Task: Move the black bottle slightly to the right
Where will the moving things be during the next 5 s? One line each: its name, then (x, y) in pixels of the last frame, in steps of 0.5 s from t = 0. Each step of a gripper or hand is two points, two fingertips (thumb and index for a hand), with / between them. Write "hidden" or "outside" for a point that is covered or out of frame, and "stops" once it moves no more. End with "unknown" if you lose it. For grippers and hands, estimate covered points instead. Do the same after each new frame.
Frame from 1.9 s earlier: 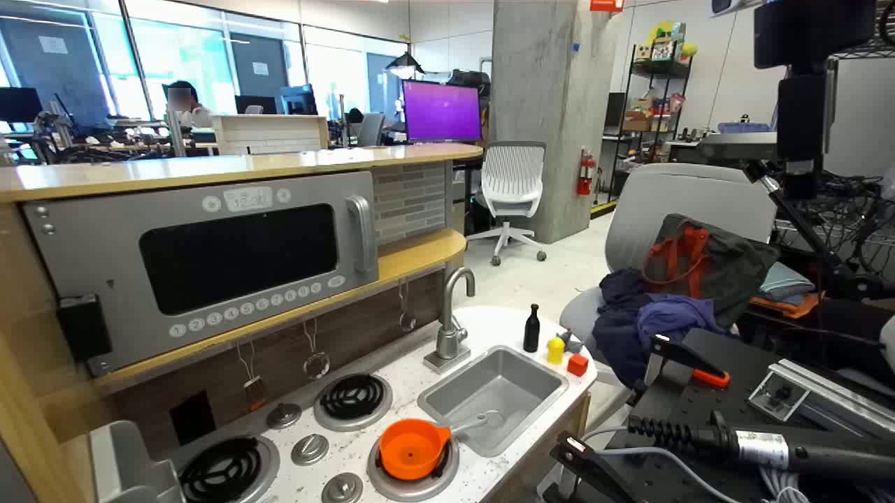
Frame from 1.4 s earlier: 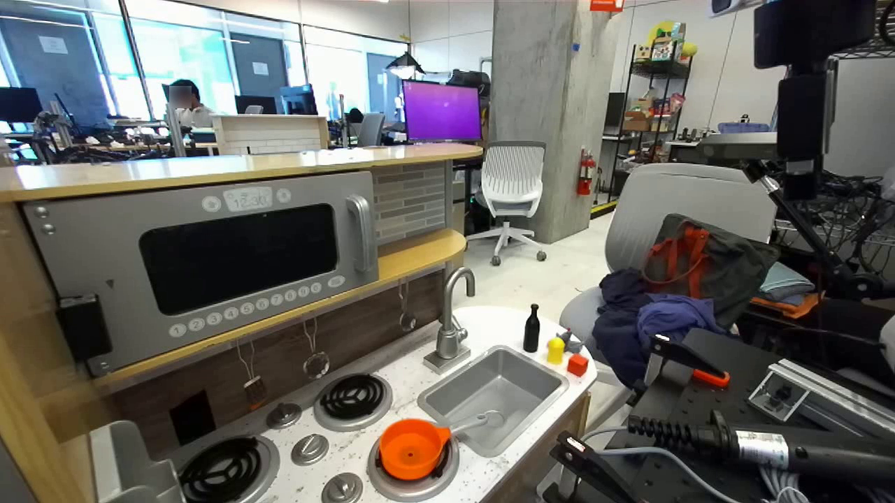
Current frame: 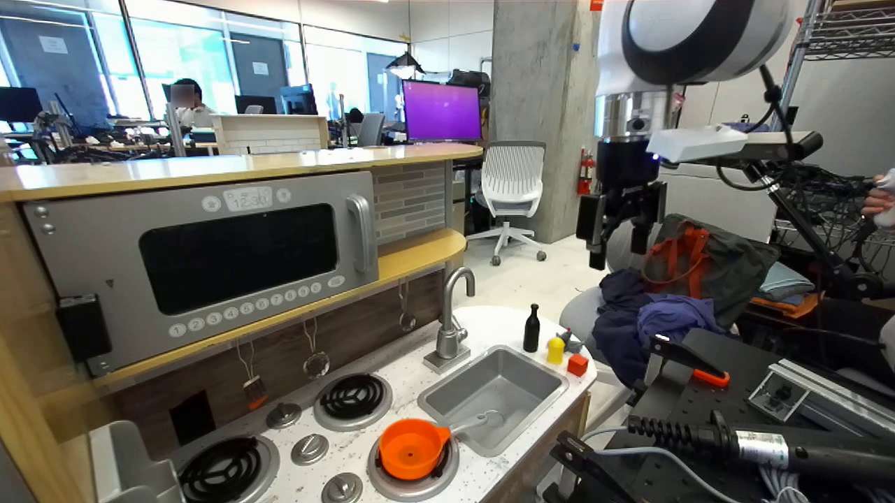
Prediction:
operator's hand: (880, 179)/(866, 201) (866, 196)/(847, 212) (852, 214)/(829, 223) (840, 227)/(814, 232) (838, 226)/(812, 230) (841, 220)/(813, 222) (847, 213)/(816, 212) (848, 212)/(817, 211) (847, 212)/(817, 212) (842, 218)/(812, 220) (836, 223)/(807, 227)
gripper: (636, 254)/(598, 269) (584, 288)/(547, 302) (559, 296)/(524, 309) (554, 302)/(521, 315) (547, 305)/(516, 320) (537, 307)/(524, 315) (533, 307)/(533, 307) (535, 306)/(535, 306) (538, 303)/(532, 307) stops

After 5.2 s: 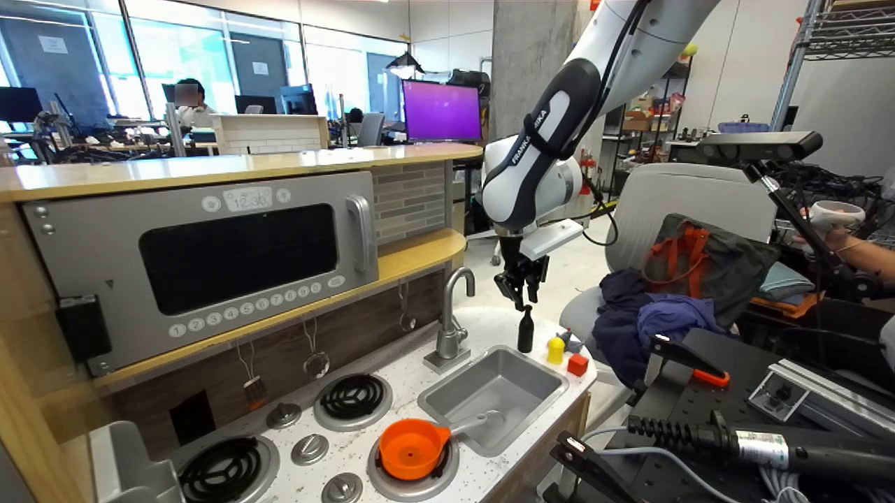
black bottle: (526, 330) (526, 330) (525, 330) (525, 327) (527, 313) (544, 305) (550, 307) (547, 313) (540, 316) (534, 317) (531, 317)
operator's hand: (834, 225)/(805, 231) (835, 232)/(799, 245) (844, 232)/(809, 243) (855, 214)/(823, 211) (871, 201)/(841, 197) (861, 212)/(829, 218) (847, 220)/(816, 228) (833, 230)/(802, 243) (826, 235)/(794, 247) (827, 233)/(795, 245) (850, 220)/(820, 223)
gripper: (534, 301)/(522, 309) (536, 295)/(511, 313) (537, 310)/(517, 325) (531, 319)/(522, 326) (534, 304)/(524, 311) (551, 293)/(541, 299) (561, 298)/(550, 303) (555, 302)/(543, 307) (550, 311)/(538, 314) (541, 309)/(528, 312) (547, 306)/(515, 314)

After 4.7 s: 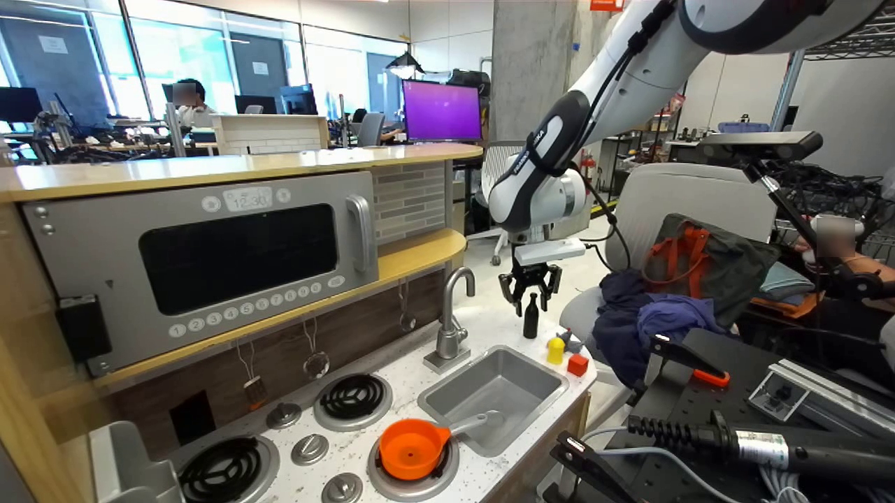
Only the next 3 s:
operator's hand: (831, 231)/(799, 243) (868, 211)/(838, 206) outside outside outside outside outside

